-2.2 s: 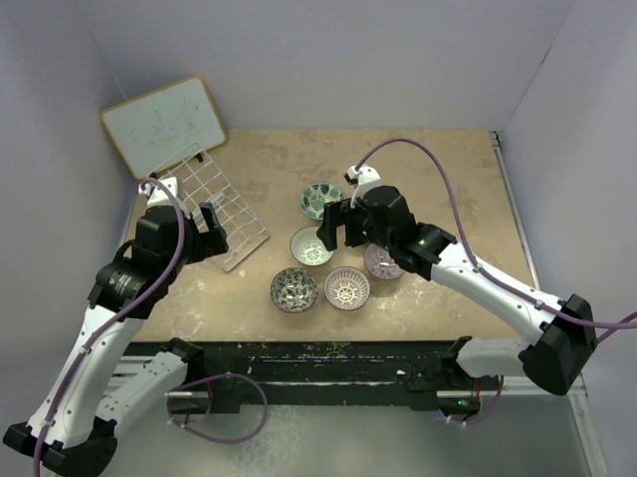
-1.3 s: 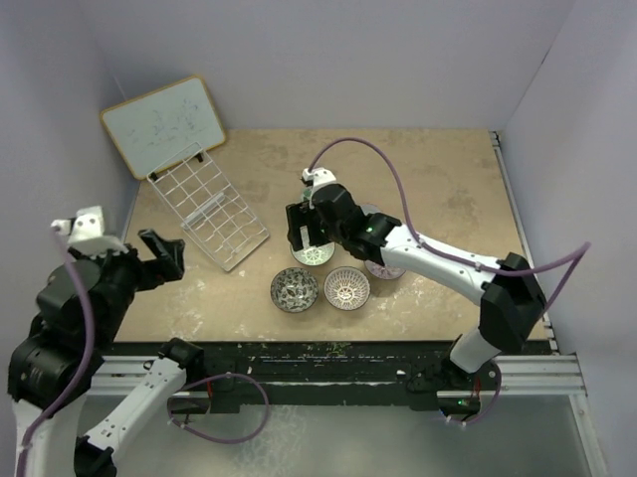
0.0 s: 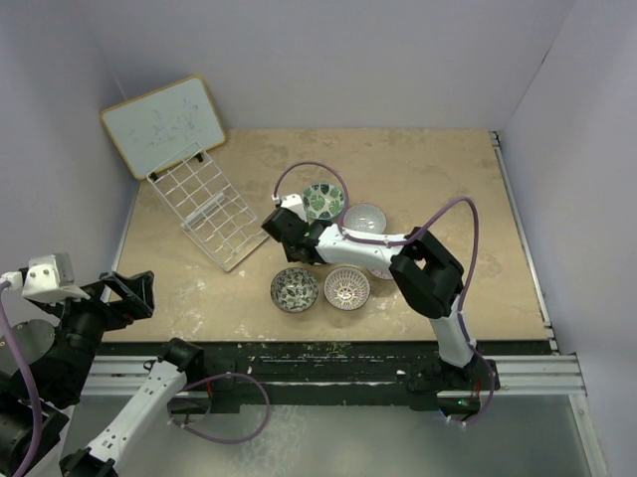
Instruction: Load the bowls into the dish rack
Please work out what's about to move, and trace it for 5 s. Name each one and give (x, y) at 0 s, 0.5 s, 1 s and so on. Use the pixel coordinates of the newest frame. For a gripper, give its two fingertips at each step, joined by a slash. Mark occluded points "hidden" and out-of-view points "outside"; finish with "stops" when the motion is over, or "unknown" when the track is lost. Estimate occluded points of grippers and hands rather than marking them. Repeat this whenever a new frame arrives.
pale green patterned bowl: hidden hidden (266, 210) (248, 217) (227, 226) (213, 242) (215, 246) (227, 241) (237, 225) (245, 201) (247, 203)
robot's left gripper: (104, 281)/(149, 273) (103, 282)/(148, 273) (104, 278)/(149, 270) (96, 276)/(142, 268) (100, 280)/(146, 274) (101, 286)/(146, 281) (96, 292)/(142, 287) (96, 290)/(142, 284) (105, 285)/(151, 280) (110, 281)/(155, 275) (115, 279)/(160, 274)
robot's right gripper: (296, 250)/(303, 247) (295, 242)/(295, 242) (261, 210)/(261, 210) (238, 213)/(238, 213) (225, 218)/(225, 218) (212, 241)/(212, 241) (210, 244)/(210, 244) (234, 223)/(234, 223) (237, 221)/(237, 221) (243, 193)/(243, 193) (246, 203)/(246, 203)

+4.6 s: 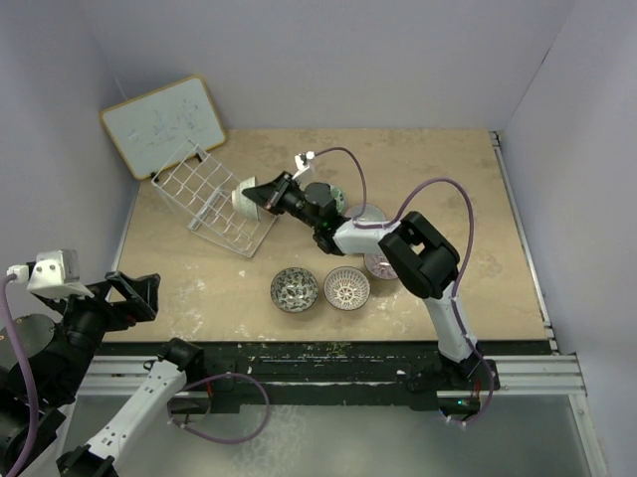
pale green patterned bowl: (247, 199) (247, 205) (248, 210) (248, 215) (247, 216) (246, 217) (245, 219) (243, 223) (249, 218) (261, 197) (256, 194)
robot's right gripper: (244, 192)/(244, 192) (246, 204)/(246, 204) (250, 204)/(250, 204) (250, 206)/(250, 206) (247, 206)/(247, 206) (247, 207)/(247, 207) (247, 208)/(247, 209) (246, 212)/(246, 212) (249, 212)/(249, 213) (264, 183)/(265, 183) (258, 183)/(258, 184)

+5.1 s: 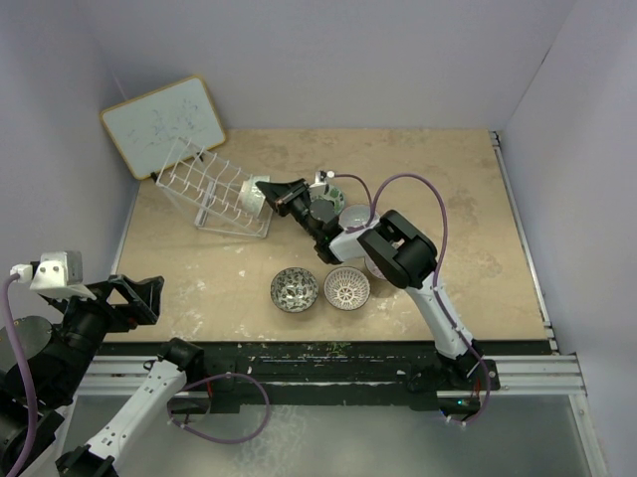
pale green patterned bowl: (254, 195) (256, 198) (248, 205) (244, 208) (242, 208) (242, 212) (238, 208) (237, 212) (238, 215) (248, 203) (250, 197)
white wire dish rack: (214, 193) (212, 193) (201, 193) (200, 194) (199, 195) (199, 195) (199, 195) (195, 196) (195, 196) (201, 192) (203, 190)
robot's right gripper: (257, 184)/(257, 184) (256, 188)/(256, 190) (254, 192)/(254, 192) (254, 192)/(254, 192) (251, 194)/(251, 194) (252, 201)/(252, 201) (246, 197)/(246, 197) (244, 201)/(244, 201) (246, 201)/(246, 202) (257, 188)/(257, 188) (259, 182)/(259, 183)

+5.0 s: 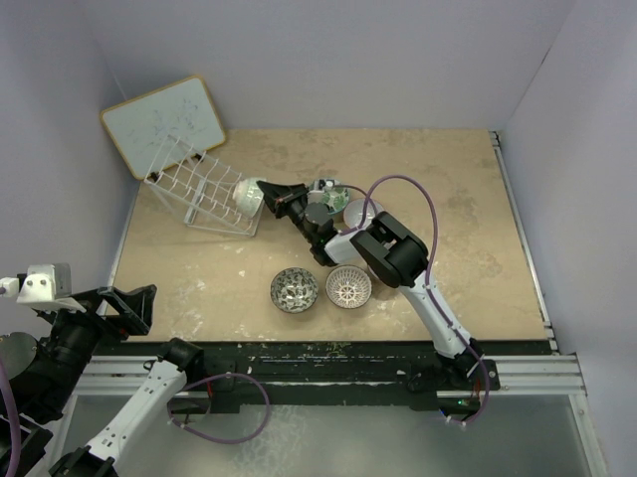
robot's right gripper: (259, 182)/(259, 183) (259, 181)/(259, 182) (257, 186)/(257, 187) (254, 187)/(253, 192) (256, 189)/(254, 198) (257, 194)/(256, 206) (259, 198)/(260, 211) (261, 204)/(265, 217) (268, 206)/(274, 218) (282, 185)/(299, 190) (289, 203)/(307, 199)

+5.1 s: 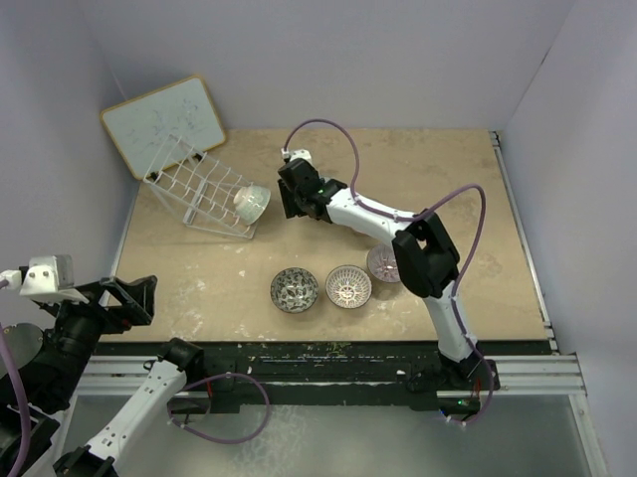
green leaf-print bowl: (326, 195) (326, 195) hidden hidden (281, 157) (236, 176) (232, 174) (230, 188) (236, 190) (234, 190) (237, 195)
robot's right gripper: (292, 208)/(310, 203) (303, 206)/(313, 202) (311, 204)/(313, 203) (305, 186)/(305, 186) (265, 147)/(265, 147) (240, 170)/(240, 170) (237, 169)/(237, 169) (240, 181)/(240, 181) (242, 179)/(242, 179) (241, 181)/(241, 181) (242, 184)/(242, 185)

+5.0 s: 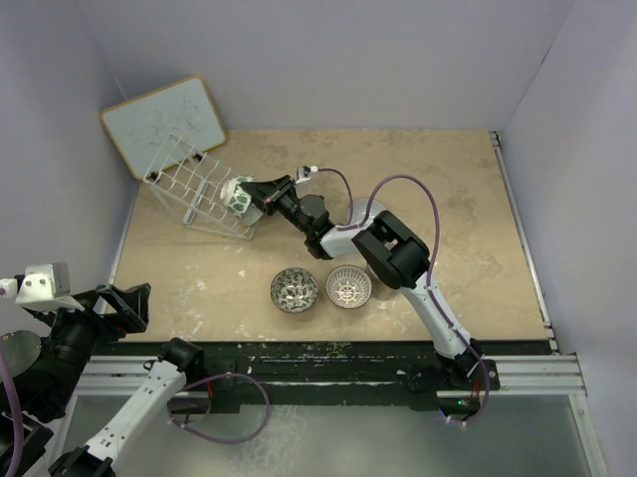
robot's right gripper: (242, 184)/(242, 186) (241, 182)/(242, 188) (241, 183)/(244, 192) (245, 186)/(249, 196) (252, 190)/(257, 200) (271, 192)/(284, 198) (321, 217)/(341, 214) (346, 215)/(356, 213) (346, 221)/(357, 218) (345, 216)/(361, 212) (344, 213)/(360, 209)

